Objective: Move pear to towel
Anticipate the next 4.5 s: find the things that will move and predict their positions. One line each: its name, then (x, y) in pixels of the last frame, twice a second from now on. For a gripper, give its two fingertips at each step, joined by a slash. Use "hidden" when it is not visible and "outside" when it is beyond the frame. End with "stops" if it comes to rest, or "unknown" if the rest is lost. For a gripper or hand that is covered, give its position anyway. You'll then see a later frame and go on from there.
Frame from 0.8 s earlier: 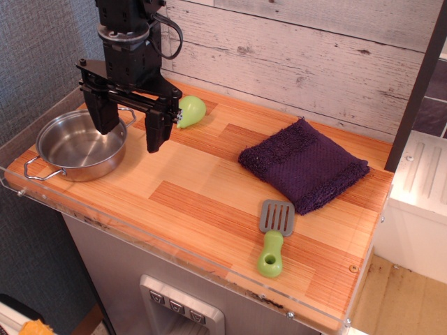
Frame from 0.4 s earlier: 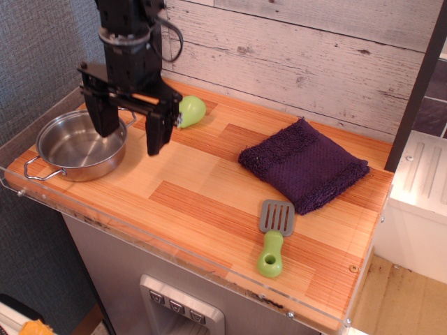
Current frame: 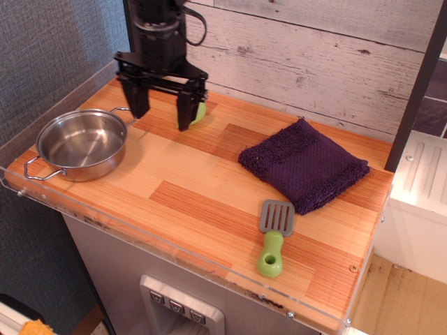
green pear: (191, 112) (191, 112) (191, 112) (183, 100) (206, 104) (267, 131) (295, 153) (294, 151) (302, 156) (304, 157)
black robot gripper: (140, 117)/(184, 130) (160, 111)/(201, 123) (166, 114)/(206, 125) (163, 106)/(198, 114) (187, 112)/(221, 122) (244, 137)/(283, 153) (272, 160)/(309, 176) (241, 140)/(289, 155) (163, 122)/(209, 137) (130, 121)/(175, 138)

